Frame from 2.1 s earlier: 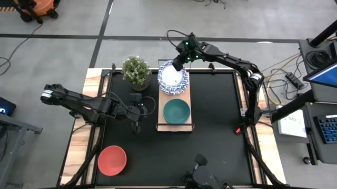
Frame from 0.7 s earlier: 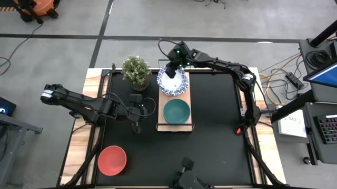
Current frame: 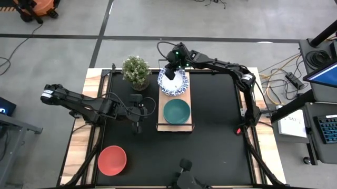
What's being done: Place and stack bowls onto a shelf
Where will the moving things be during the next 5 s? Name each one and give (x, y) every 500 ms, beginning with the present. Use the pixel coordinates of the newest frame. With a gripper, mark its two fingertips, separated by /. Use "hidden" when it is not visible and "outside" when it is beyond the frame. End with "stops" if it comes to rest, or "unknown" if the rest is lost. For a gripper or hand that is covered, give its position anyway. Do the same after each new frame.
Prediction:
red bowl: (112, 161) (112, 161) (112, 161) (112, 161) (112, 161) (112, 161) (112, 161) (112, 161) (114, 159) (126, 151) (137, 144)
left gripper: (145, 118)/(145, 109) (145, 118)/(145, 109) (145, 118)/(145, 109) (145, 118)/(145, 109) (145, 118)/(145, 109) (145, 118)/(145, 109) (144, 120)/(145, 112) (135, 133)/(139, 125) (123, 155)/(130, 152) (127, 150)/(131, 147) (132, 145)/(133, 142)
right gripper: (174, 70)/(176, 67) (174, 71)/(176, 67) (174, 71)/(175, 67) (173, 72)/(174, 67) (175, 72)/(175, 66) (177, 74)/(177, 68) (180, 76)/(180, 72) (188, 90)/(188, 87) (194, 100)/(194, 98) (193, 102)/(193, 100) (192, 104)/(192, 102)

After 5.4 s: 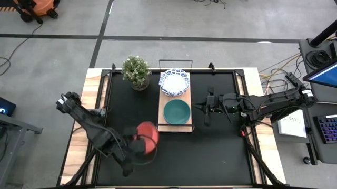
red bowl: (146, 138) (166, 102) (172, 100) (174, 104) (176, 109) stops
left gripper: (135, 141)/(134, 138) (157, 109)/(155, 106) (165, 106)/(163, 103) (166, 108)/(163, 106) (167, 111)/(164, 109) (167, 112)/(163, 110) (161, 112)/(158, 110) (147, 110)/(146, 108) (136, 107)/(136, 106) (133, 109)/(133, 108) (132, 108)/(132, 107)
right gripper: (192, 106)/(192, 104) (193, 107)/(193, 106) (193, 107)/(193, 106) (191, 108)/(191, 106) (189, 108)/(189, 106) (188, 108)/(188, 107) (190, 110)/(190, 108) (199, 111)/(199, 109) (209, 111)/(209, 109) (214, 113)/(214, 111) (216, 115)/(216, 113)

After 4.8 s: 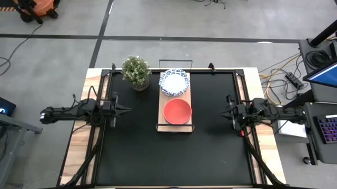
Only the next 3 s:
left gripper: (132, 110)/(132, 109) (133, 105)/(133, 103) stops

